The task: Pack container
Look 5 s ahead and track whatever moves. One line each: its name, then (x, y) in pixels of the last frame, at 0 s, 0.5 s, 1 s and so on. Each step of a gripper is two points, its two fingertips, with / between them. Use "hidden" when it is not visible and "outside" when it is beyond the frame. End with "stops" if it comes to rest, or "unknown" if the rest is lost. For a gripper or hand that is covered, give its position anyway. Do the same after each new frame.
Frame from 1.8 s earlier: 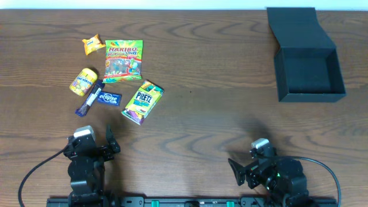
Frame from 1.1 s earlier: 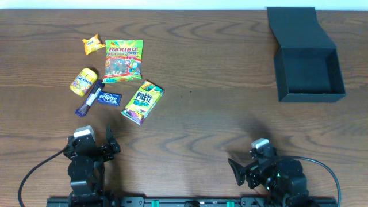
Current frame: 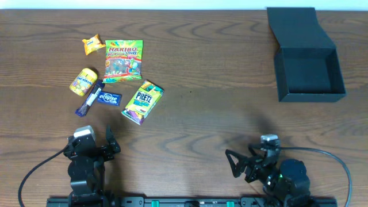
black box with hinged lid: (305, 56) (305, 56) (305, 56) (305, 56) (305, 56) (303, 56) (298, 57) (258, 57) (211, 61) (197, 65) (197, 67)
right gripper: (226, 150)/(250, 145) (227, 139)/(242, 131) (236, 111)/(256, 109) (249, 83)/(272, 87) (264, 70)/(286, 74) (270, 71)/(282, 73) (268, 71)/(276, 72) (230, 71)/(238, 72) (184, 82)/(193, 80) (182, 81)/(194, 79) (202, 67)/(220, 67)

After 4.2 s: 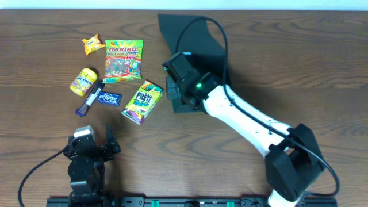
left gripper: (84, 129)/(109, 125) (84, 129)/(109, 125) (84, 129)/(109, 125) (84, 129)/(109, 125) (84, 129)/(109, 125) (84, 129)/(109, 125) (84, 129)/(109, 125) (84, 129)/(109, 125) (84, 129)/(109, 125) (84, 129)/(109, 125) (98, 127)/(123, 124)
right gripper: (170, 89)/(178, 86) (190, 75)/(204, 75) (210, 62)/(230, 63) (220, 68)/(240, 68) (220, 77)/(237, 76) (218, 76)/(234, 76) (216, 74)/(234, 75) (228, 71)/(251, 71) (252, 101)/(275, 102) (261, 124)/(282, 126) (261, 124)/(282, 126)

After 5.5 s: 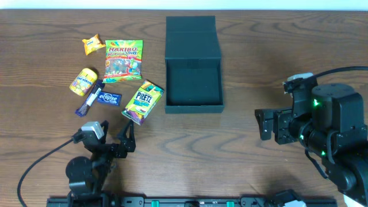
green Haribo gummy bag: (123, 61) (123, 61) (123, 61) (123, 61) (123, 61) (124, 59) (126, 56) (137, 43) (165, 52) (197, 68) (208, 75)
left gripper: (106, 121)/(131, 120) (107, 98)/(132, 97) (108, 75)/(132, 73) (109, 61)/(133, 59) (112, 62)/(132, 60) (117, 64)/(127, 63) (118, 60)/(125, 59) (127, 47)/(134, 47) (154, 54)/(161, 55) (186, 66)/(193, 69) (198, 71)/(205, 75)

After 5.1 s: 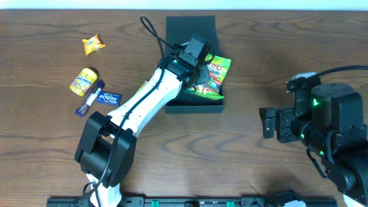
green Haribo gummy bag: (209, 76) (201, 84) stops
left gripper: (200, 72)/(206, 75) (200, 68)/(208, 72) (202, 70)/(210, 74) (204, 71)/(212, 75) (204, 73)/(212, 77) (198, 66)/(214, 73) (157, 44)/(177, 50) (101, 53)/(124, 54) (67, 64)/(88, 66) (68, 71)/(88, 77) (74, 75)/(91, 82)

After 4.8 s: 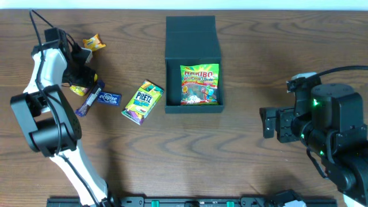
yellow Mentos bottle: (83, 82) (82, 81) (75, 71) (105, 56) (165, 62) (181, 84) (180, 91) (176, 93) stops
left gripper: (73, 75)/(92, 82) (75, 76)/(90, 81) (67, 64)/(83, 66) (97, 48)/(113, 48) (158, 52)/(174, 54) (174, 74)/(191, 75) (173, 81)/(190, 82) (167, 83)/(192, 82) (167, 66)/(191, 67) (137, 47)/(160, 45) (87, 28)/(109, 21)

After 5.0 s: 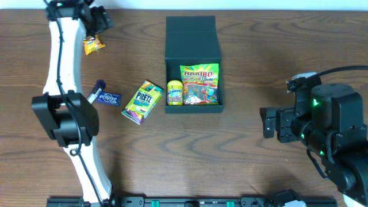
small orange snack packet: (93, 44) (93, 44) (93, 44) hidden hidden hidden hidden hidden (179, 71) (178, 73) (177, 75)
left gripper: (87, 28)/(109, 21) (82, 16)/(101, 9) (88, 38)/(107, 30) (92, 43)/(105, 37) (93, 45)/(103, 39) (103, 45)/(113, 40) (131, 53)/(142, 49) (160, 61)/(172, 57) (166, 63)/(180, 60) (140, 55)/(158, 52) (113, 48)/(135, 45)

